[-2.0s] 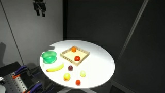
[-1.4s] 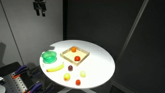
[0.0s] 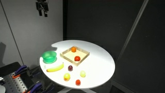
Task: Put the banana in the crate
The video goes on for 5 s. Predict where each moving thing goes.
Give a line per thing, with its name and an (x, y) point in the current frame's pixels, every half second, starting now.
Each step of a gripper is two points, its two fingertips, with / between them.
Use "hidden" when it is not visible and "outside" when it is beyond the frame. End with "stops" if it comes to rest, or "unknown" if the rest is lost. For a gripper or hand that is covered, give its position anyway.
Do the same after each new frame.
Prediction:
gripper: (46, 17)/(41, 16) (49, 17)/(44, 16) (54, 21)/(48, 19) (56, 28)/(50, 26) (56, 35)/(52, 32) (56, 36)/(51, 33) (56, 36)/(51, 33) (56, 39)/(52, 36) (55, 45)/(52, 41) (55, 51)/(52, 47) (58, 56)/(55, 51)

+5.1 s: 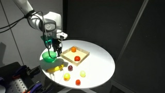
gripper: (59, 57)/(55, 52) (59, 61)/(56, 57) (57, 66)/(55, 61) (57, 66)/(55, 61) (57, 66)/(55, 61) (58, 65)/(56, 60) (59, 66)/(57, 61) (59, 68)/(57, 62) (59, 69)/(57, 64) (60, 71)/(58, 65) (60, 71)/(58, 67)

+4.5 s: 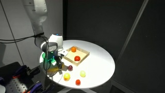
yellow banana: (56, 68) (56, 69) (56, 68) (55, 66) (54, 63) (57, 61) (60, 59) (64, 57) (66, 57) (68, 56) (68, 56)
gripper: (60, 71)/(57, 65) (60, 71)/(58, 67) (58, 71)/(58, 68) (59, 68)/(57, 66) (58, 65)/(57, 63) (60, 62)/(59, 60) (64, 60)/(62, 58) (68, 59)/(66, 57) (70, 58)/(68, 57) (71, 58)/(70, 56) (72, 57)/(70, 56)

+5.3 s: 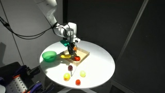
yellow banana: (68, 56) (68, 56) (69, 55) (70, 54) (71, 54) (72, 55) (73, 57) stops
gripper: (72, 57)/(70, 56) (72, 57)/(70, 56) (72, 56)/(71, 55) (73, 56)/(71, 54) (74, 55)/(72, 54) (75, 55)/(73, 53) (76, 54)/(73, 51) (76, 54)/(73, 51) (75, 54)/(71, 51) (73, 54)/(69, 51) (71, 54)/(66, 50)

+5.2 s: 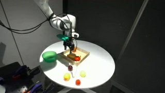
gripper: (70, 53)/(66, 50) (68, 53)/(63, 49) (65, 51)/(60, 48) (62, 49)/(57, 45) (61, 47)/(56, 43) (60, 46)/(55, 43) (60, 47)/(55, 43) (60, 46)/(55, 43) (60, 43)/(56, 39) (58, 40)/(53, 36) (54, 37)/(49, 34)

